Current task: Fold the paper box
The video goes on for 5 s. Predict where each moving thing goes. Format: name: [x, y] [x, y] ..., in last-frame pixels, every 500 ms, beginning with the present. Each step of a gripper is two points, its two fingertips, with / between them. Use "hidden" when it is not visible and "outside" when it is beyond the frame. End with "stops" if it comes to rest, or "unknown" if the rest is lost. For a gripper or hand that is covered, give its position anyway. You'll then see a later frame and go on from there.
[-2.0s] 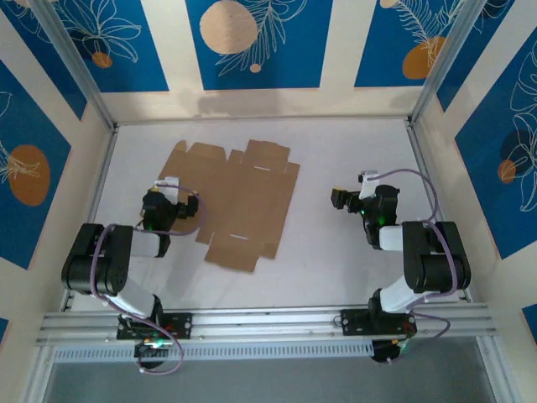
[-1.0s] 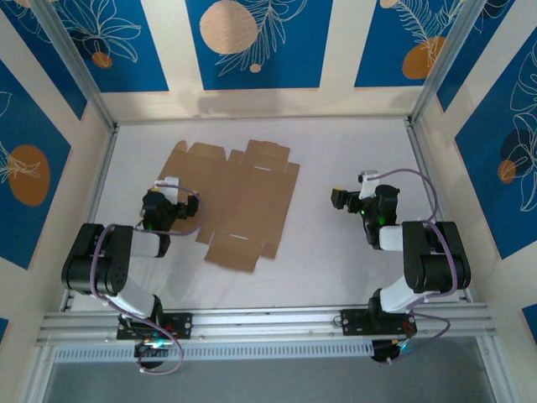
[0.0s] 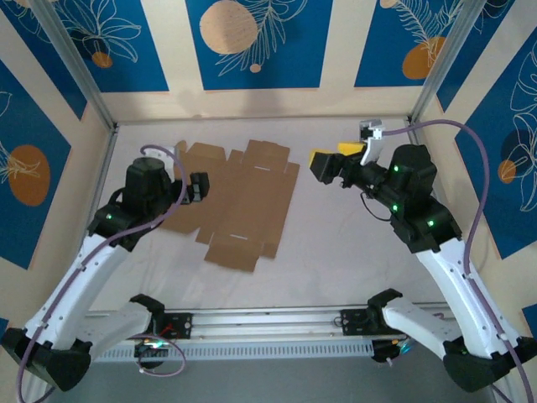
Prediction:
brown cardboard box blank: [233, 201] [233, 201] [237, 203] [245, 205] [250, 207] [256, 208] [263, 210] [270, 212] stops
robot's left gripper: [168, 176]/[202, 175] [171, 205]/[202, 204] [166, 207]/[198, 205] [171, 210]/[202, 207] [214, 188]/[216, 187] [225, 199]/[225, 199] [231, 218]/[231, 218] [280, 230]/[282, 228] [262, 190]/[273, 184] [218, 149]/[233, 144] [209, 162]/[224, 156]
robot's right gripper: [311, 152]/[336, 146] [258, 178]/[264, 177] [270, 181]/[271, 181] [295, 197]/[295, 197] [299, 205]/[299, 206] [304, 219]/[304, 219] [303, 186]/[304, 186] [273, 170]/[276, 171] [272, 152]/[284, 157] [273, 185]/[296, 186] [270, 206]/[292, 206]

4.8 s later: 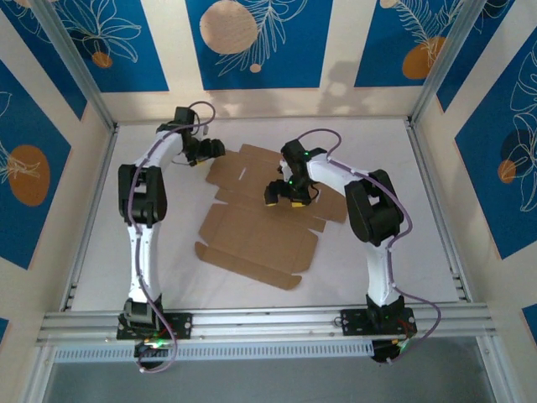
brown cardboard box blank: [271, 212] [273, 213] [275, 215] [278, 211] [283, 191] [284, 192] [281, 198] [279, 196] [279, 194] [279, 193] [284, 197]
robot's left gripper: [207, 161]/[223, 155] [220, 162]/[231, 154] [230, 163]/[234, 158] [230, 158]/[230, 157] [223, 143]/[223, 143] [227, 153]/[227, 153] [223, 153]/[223, 153] [221, 152]/[221, 153] [219, 152]/[219, 152] [204, 143]/[215, 150] [179, 112]/[187, 111]
robot's right gripper: [270, 205]/[292, 205] [271, 207]/[293, 207] [274, 207]/[295, 207] [277, 188]/[297, 188] [277, 137]/[296, 124] [281, 143]/[292, 112] [288, 142]/[291, 128] [287, 148]/[292, 126] [283, 144]/[288, 124] [280, 139]/[280, 137] [278, 147]/[278, 146]

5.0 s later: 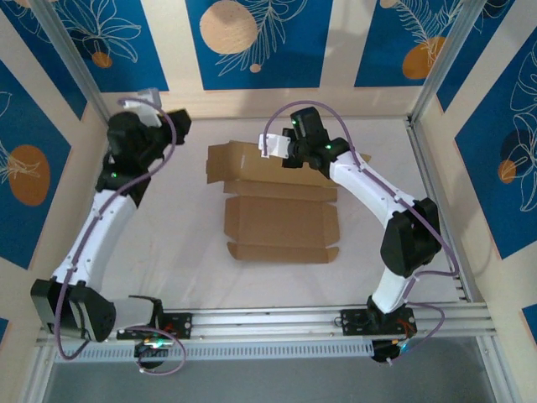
brown cardboard box blank: [284, 197] [285, 196] [286, 193] [287, 190] [284, 189] [283, 188] [282, 186] [284, 185] [284, 182] [284, 174] [283, 179]
robot's left gripper: [179, 113]/[187, 111] [230, 138]/[233, 133] [234, 146]/[237, 140] [238, 151]/[242, 145] [234, 140]/[241, 131] [218, 145]/[226, 134] [218, 147]/[223, 131] [222, 147]/[225, 135] [236, 153]/[238, 144] [228, 152]/[232, 140] [210, 117]/[215, 105]
robot's right gripper: [278, 147]/[279, 146] [276, 148]/[276, 147] [275, 149]/[275, 148] [273, 146]/[273, 144] [272, 145]/[273, 144] [276, 141]/[276, 140] [273, 141]/[274, 140] [274, 142]/[274, 141] [276, 138]/[277, 137] [276, 137]/[276, 136] [278, 132]/[278, 131]

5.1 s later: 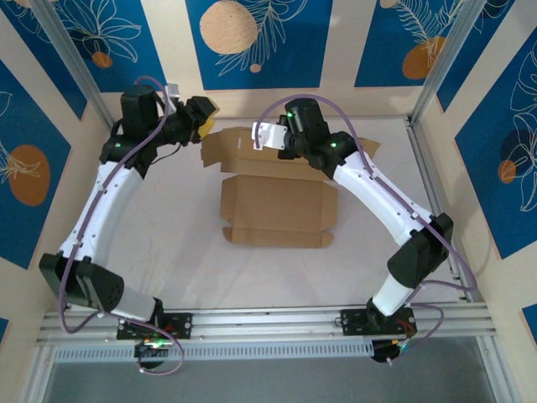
brown cardboard box blank: [283, 181] [279, 169] [278, 165] [282, 151] [285, 129] [287, 120] [277, 125] [274, 138] [272, 138] [270, 134] [267, 131]
robot's left gripper: [214, 121]/[219, 108] [219, 118]/[224, 105] [227, 118]/[230, 107] [230, 122]/[232, 114] [225, 102]/[227, 96] [238, 119]/[239, 107] [211, 114]/[216, 97] [203, 101]/[206, 85] [228, 114]/[233, 102] [212, 123]/[220, 109] [207, 122]/[213, 107]
robot's right gripper: [277, 132]/[277, 131] [275, 121]/[275, 120] [273, 114]/[273, 112] [273, 107]/[273, 106] [270, 89]/[270, 88] [276, 92]/[276, 91] [280, 109]/[281, 108] [277, 147]/[278, 146] [275, 148]/[275, 147] [271, 133]/[272, 132] [277, 125]/[278, 124]

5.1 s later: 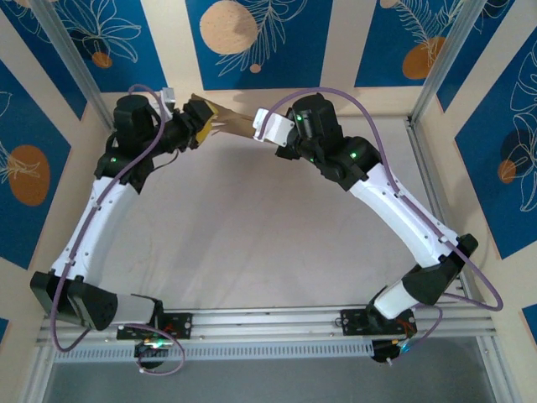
brown cardboard box blank: [267, 130] [261, 127] [254, 125] [260, 131] [276, 147] [285, 161] [283, 171] [282, 182] [283, 186] [285, 189] [287, 193]
robot's left gripper: [212, 124]/[217, 111] [229, 133]/[233, 123] [235, 131]/[239, 121] [227, 133]/[233, 121] [186, 125]/[199, 117] [172, 128]/[189, 120] [195, 158]/[210, 151] [205, 181]/[216, 178] [214, 188]/[226, 185] [219, 190]/[232, 186] [229, 186]/[239, 180]
robot's right gripper: [277, 125]/[277, 124] [275, 118]/[275, 117] [264, 127]/[264, 125] [267, 124]/[267, 123] [271, 122]/[271, 121] [279, 106]/[279, 105] [271, 140]/[271, 139] [264, 145]/[264, 144] [266, 152]/[266, 151] stops

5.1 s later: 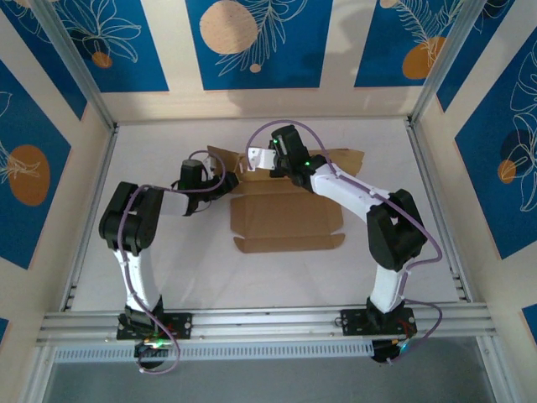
brown cardboard box blank: [287, 193] [285, 196] [286, 198] [288, 201] [286, 202] [283, 203] [283, 203] [286, 202] [283, 206] [283, 211] [284, 212]
robot's left gripper: [231, 185]/[240, 180] [239, 186]/[246, 181] [246, 184]/[253, 179] [249, 187]/[257, 183] [244, 190]/[255, 186] [198, 160]/[212, 156] [186, 156]/[200, 151] [200, 174]/[210, 170] [219, 185]/[231, 183] [219, 181]/[236, 186] [219, 179]/[238, 189]
robot's right gripper: [270, 154]/[270, 153] [269, 154]/[269, 153] [269, 155]/[269, 154] [269, 158]/[269, 157] [269, 157]/[269, 156] [269, 157]/[269, 156] [264, 161]/[264, 160] [265, 157]/[265, 156] [263, 159]/[263, 158] [262, 162]/[262, 161] [264, 165]/[264, 164]

